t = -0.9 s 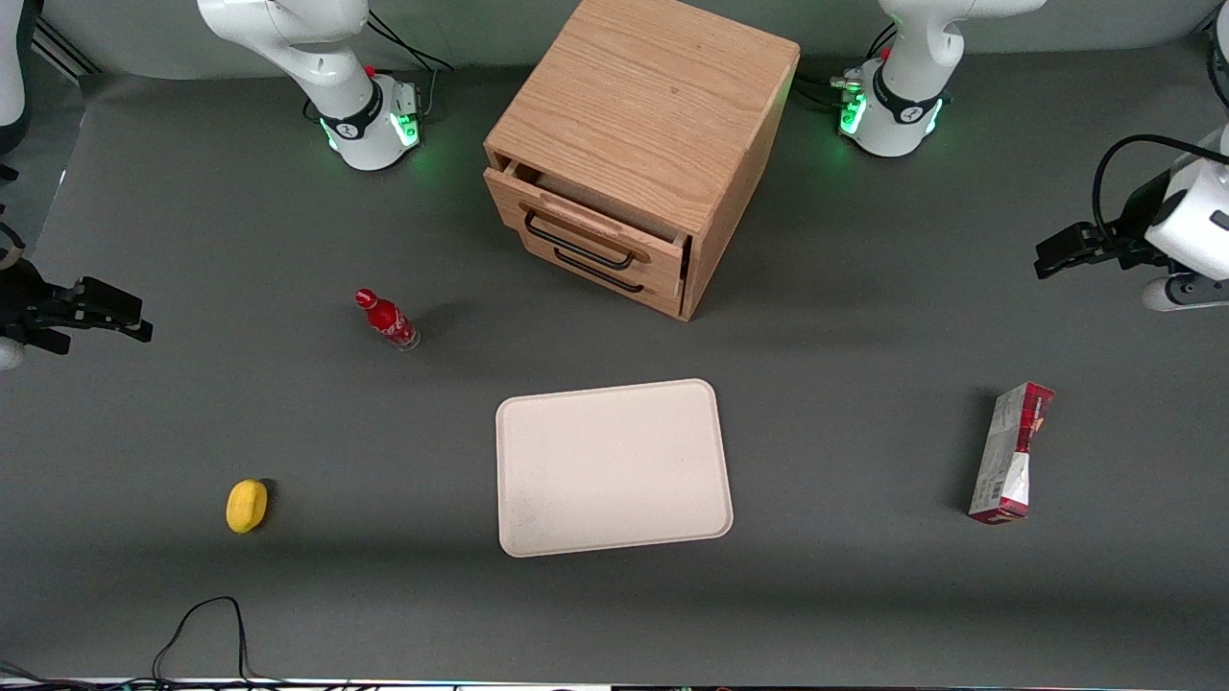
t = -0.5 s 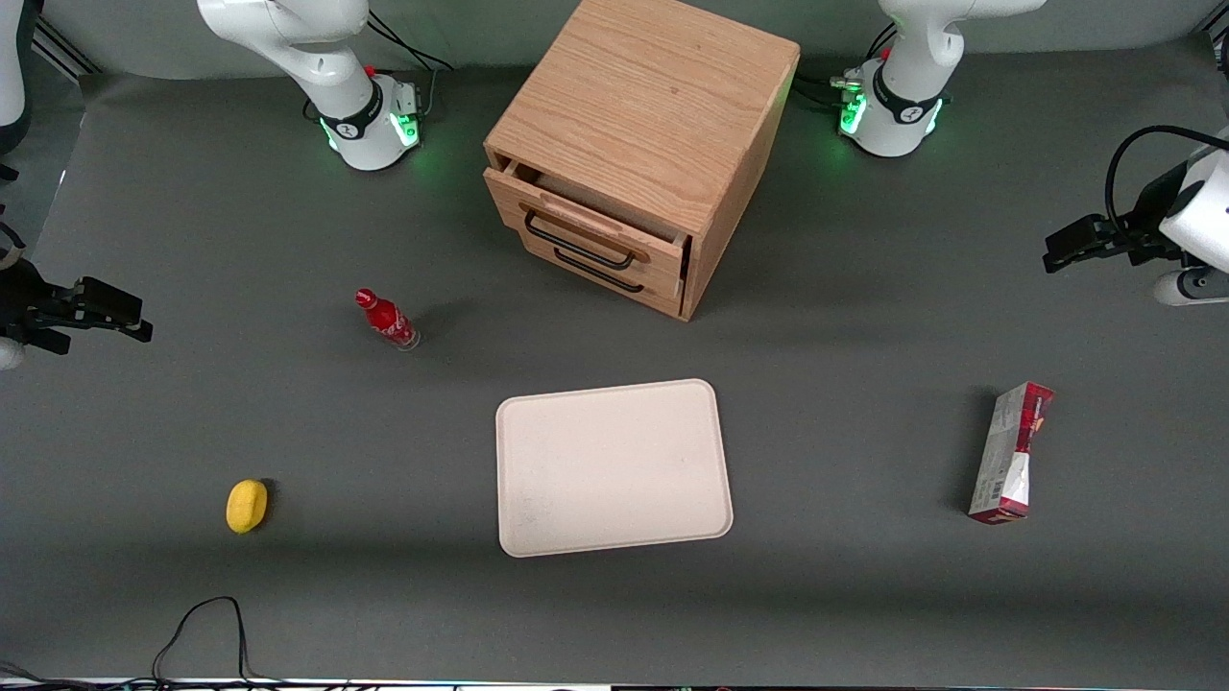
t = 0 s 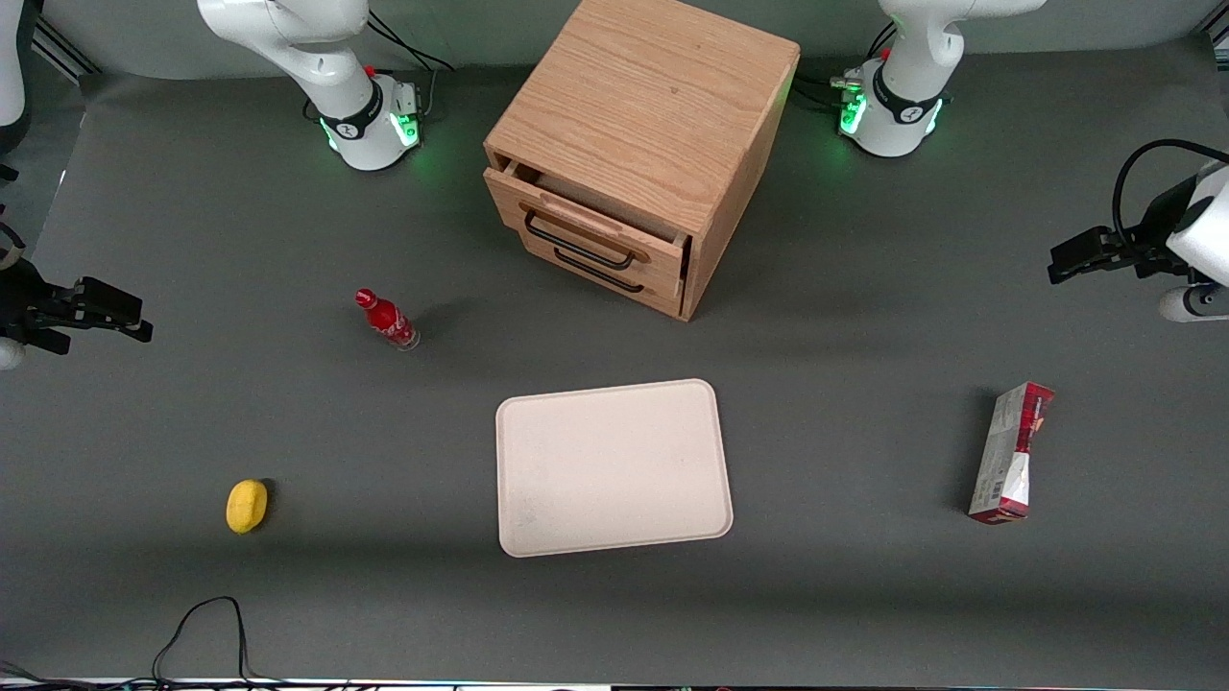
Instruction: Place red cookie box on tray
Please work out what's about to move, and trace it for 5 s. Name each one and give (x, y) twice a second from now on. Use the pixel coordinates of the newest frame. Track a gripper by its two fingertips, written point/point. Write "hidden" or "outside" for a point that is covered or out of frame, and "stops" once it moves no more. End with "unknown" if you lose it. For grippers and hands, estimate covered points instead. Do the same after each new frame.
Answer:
red cookie box: (1010, 453) (1010, 453) (1010, 453) (1010, 453) (1010, 453) (1010, 453) (1017, 437) (1112, 328) (1004, 328) (793, 407) (711, 449)
gripper: (1053, 277)/(1133, 271) (1164, 291)/outside (1142, 334)/(1226, 355) (1021, 416)/(1083, 436) (986, 432)/(1042, 449) (993, 436)/(1029, 447) (1016, 430)/(1018, 431) (1113, 319)/(1115, 320) (1030, 304)/(1033, 304) (763, 401)/(765, 401) (702, 449)/(704, 449)

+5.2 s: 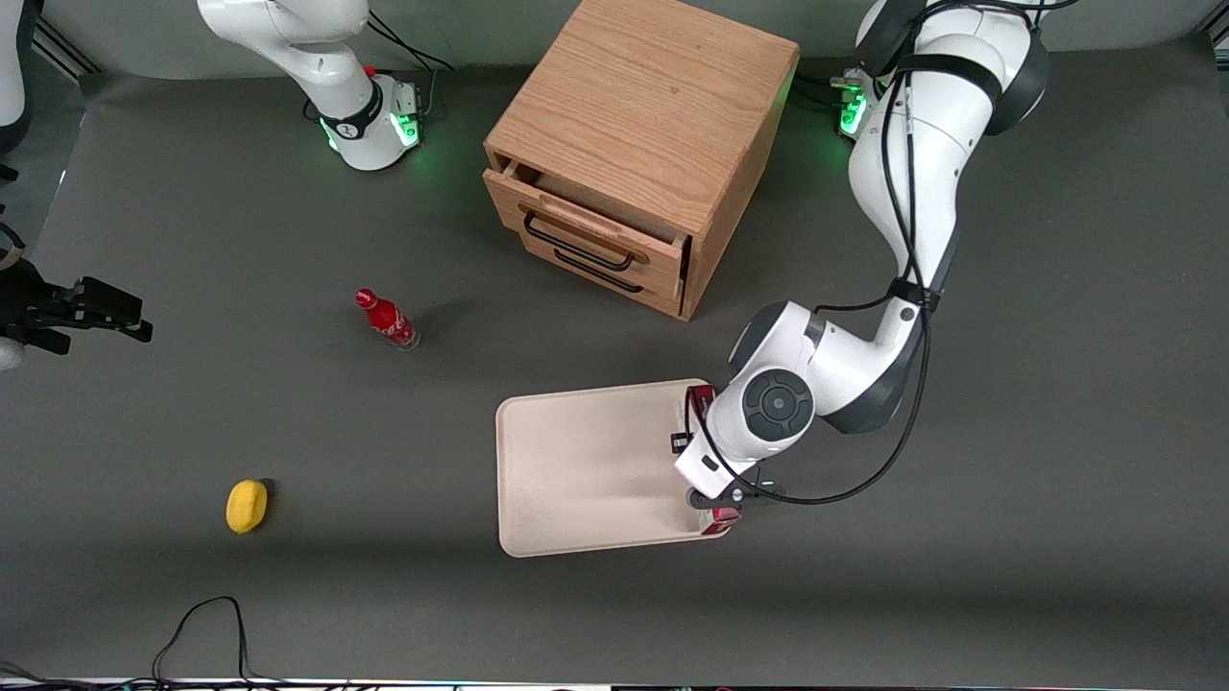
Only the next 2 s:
gripper: (702, 449)/(704, 449) (699, 452)/(707, 451) (692, 447)/(745, 444) (839, 382)/(911, 380) (1037, 285)/(1118, 278)

